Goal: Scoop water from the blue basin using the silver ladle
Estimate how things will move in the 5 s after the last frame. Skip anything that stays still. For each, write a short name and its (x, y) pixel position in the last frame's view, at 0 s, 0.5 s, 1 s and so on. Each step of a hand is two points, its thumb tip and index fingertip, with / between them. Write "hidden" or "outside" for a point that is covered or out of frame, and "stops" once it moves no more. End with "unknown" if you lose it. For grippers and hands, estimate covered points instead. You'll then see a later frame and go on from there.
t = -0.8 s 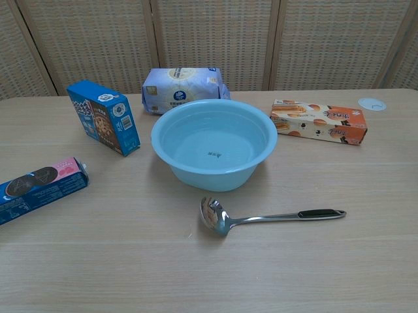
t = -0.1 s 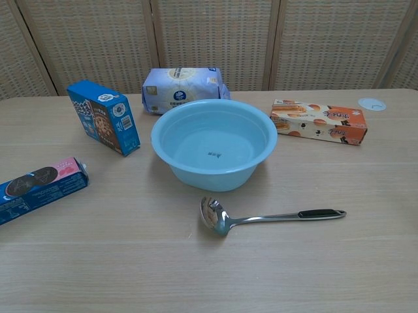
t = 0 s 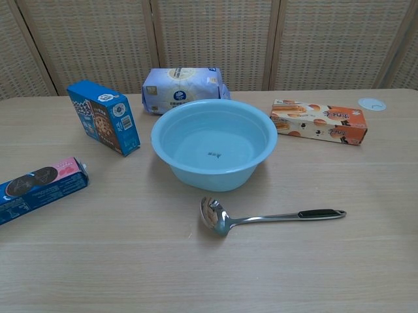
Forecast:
silver ladle with black grip: (265, 218) (265, 218) (265, 218) (265, 218) (265, 218) (265, 218) (265, 218) (267, 218) (282, 192) (287, 161) (273, 113)
robot hand: outside (374, 228)/(346, 190) (333, 221)/(319, 196) (300, 215)/(296, 201) (301, 218)/(295, 206) (301, 222)/(294, 212) (297, 221)/(292, 213) (298, 220)/(295, 213) (319, 188)/(315, 180) (329, 151)/(324, 143) (314, 96)/(309, 89)

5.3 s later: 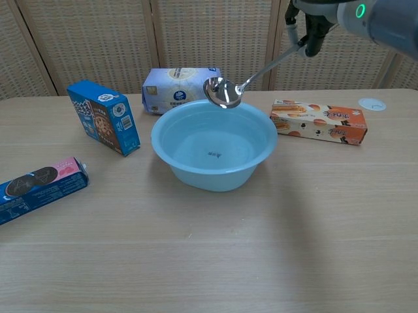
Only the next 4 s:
silver ladle with black grip: (263, 72) (250, 98) (242, 100) (244, 91) (239, 113) (243, 126) (245, 109) (250, 92) (255, 96)
robot hand: (300, 52)/(295, 45) (275, 76)/(271, 68) (263, 78)/(259, 72) (256, 75)/(253, 68) (249, 100)/(246, 94) (262, 111)/(258, 104) (271, 88)/(267, 82) (278, 68)/(274, 62) (283, 71)/(280, 65)

